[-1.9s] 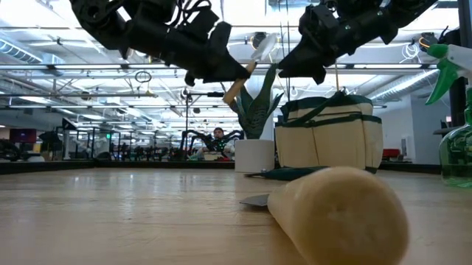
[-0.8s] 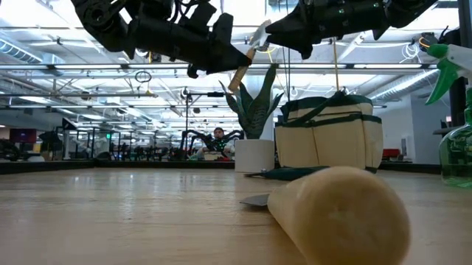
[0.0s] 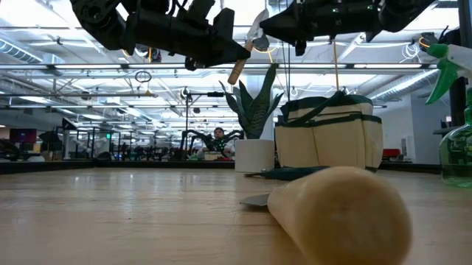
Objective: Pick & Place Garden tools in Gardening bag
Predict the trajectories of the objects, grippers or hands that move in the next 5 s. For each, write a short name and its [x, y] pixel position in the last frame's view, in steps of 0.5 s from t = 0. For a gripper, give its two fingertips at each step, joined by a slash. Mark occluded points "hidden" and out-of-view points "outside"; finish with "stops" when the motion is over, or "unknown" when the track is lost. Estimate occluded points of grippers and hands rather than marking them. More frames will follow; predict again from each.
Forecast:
small wooden-handled trowel: [248, 48] [246, 51] [246, 57] [249, 68] [251, 70] [264, 73] [280, 64] [301, 68] [319, 75] [337, 83] hidden
trowel with grooved wooden handle: [339, 213] [341, 213] [343, 213] [345, 213] [347, 213] [349, 213] [351, 213] stops
robot's left gripper: [245, 57]/[249, 55] [243, 59]/[247, 58] [243, 63]/[249, 61] [240, 74]/[249, 71] [239, 81]/[248, 78] [238, 86]/[246, 84] stops
robot's right gripper: [264, 26]/[264, 29] [258, 30]/[258, 30] [259, 35]/[259, 35] [264, 50]/[264, 50] [268, 52]/[268, 52] [277, 57]/[277, 57] [297, 45]/[297, 45] [315, 48]/[315, 48] [328, 44]/[328, 44] [341, 68]/[341, 68] [335, 93]/[335, 93]

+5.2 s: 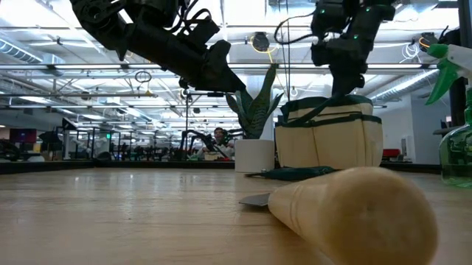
beige and green gardening bag: [329, 134] [335, 132] [343, 131] stops
green spray bottle: [461, 124] [461, 124] [461, 124] [461, 124] [461, 124] [461, 124] [461, 124] [461, 124] [460, 124] [444, 128] [386, 146]
robot's right gripper: [334, 103]/[334, 103] [325, 117]/[325, 117] [317, 127]/[317, 127] [314, 126]/[315, 127] [312, 118]/[314, 121] [312, 86]/[313, 92] [318, 69]/[317, 77] [344, 60]/[342, 72] [378, 38]/[374, 55] [428, 45]/[426, 66] [434, 47]/[432, 69]

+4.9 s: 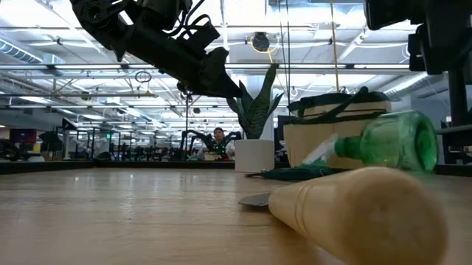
green spray bottle: [381, 145] [403, 149] stops
robot's right gripper: [433, 46]/[431, 68] [446, 45]/[443, 68] outside outside outside outside outside outside outside outside [386, 86]/[386, 86]

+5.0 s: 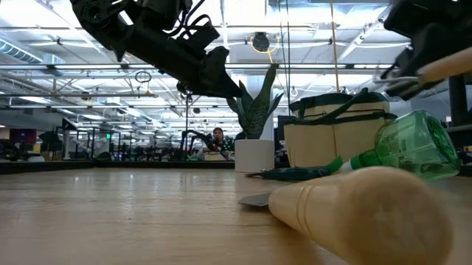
wooden-handled hand rake: [437, 71] [389, 62] [341, 53] [321, 56] [320, 66] [320, 75] [325, 81] hidden hidden hidden hidden
robot's right gripper: [386, 86]/[386, 86] [340, 65]/[340, 65] [314, 54]/[314, 54] [300, 46]/[300, 46] [305, 53]/[305, 53] [319, 50]/[319, 50] [319, 46]/[319, 46] [333, 78]/[333, 78] [335, 105]/[335, 105] [329, 114]/[328, 113] [328, 115]/[325, 110]

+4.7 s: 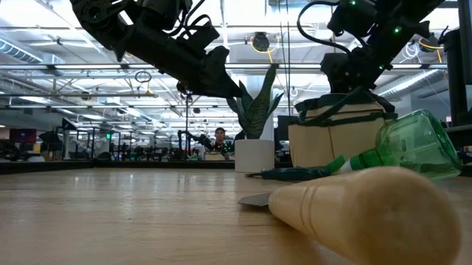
robot's left gripper: [234, 96]/[242, 94] [234, 96]/[242, 94] [234, 96]/[242, 94] [242, 95]/[249, 90] [243, 97]/[249, 89] [239, 96]/[246, 82] [229, 90]/[236, 65] [204, 94]/[216, 62] [193, 90]/[208, 56] [198, 98]/[213, 61] [232, 117]/[253, 69]
robot's right gripper: [329, 115]/[327, 112] [329, 116]/[324, 109] [325, 113]/[319, 103] [325, 111]/[319, 102] [326, 92]/[323, 87] [325, 75]/[321, 73] [324, 54]/[318, 54] [333, 42]/[322, 44] [332, 51]/[314, 52] [336, 58]/[313, 59] [346, 71]/[311, 74]

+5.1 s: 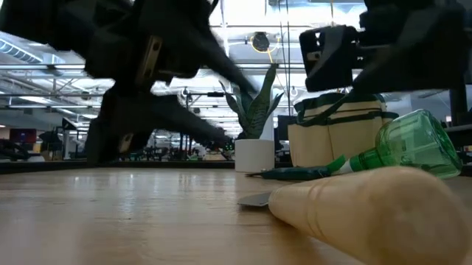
trowel with grooved wooden handle: [372, 213] [373, 213] [374, 213] [375, 213] [367, 206] [355, 197] [347, 195] stops
robot's left gripper: [229, 132]/[252, 84] [199, 190]/[226, 152] [226, 193]/[251, 156] [232, 189]/[257, 151] [230, 157]/[250, 114] [194, 191]/[202, 163] [216, 155]/[213, 126] [234, 131]/[225, 118] [242, 132]/[231, 124] [270, 86]/[251, 69] [298, 114]/[277, 98]
robot's right gripper: [349, 87]/[312, 86] [345, 161]/[313, 147] [332, 160]/[296, 140] [337, 171]/[299, 150] [298, 190]/[272, 171] [287, 190]/[271, 177] [281, 128]/[266, 123] [353, 67]/[316, 91] [386, 117]/[348, 151] [388, 91]/[356, 140] [388, 93]/[353, 137]

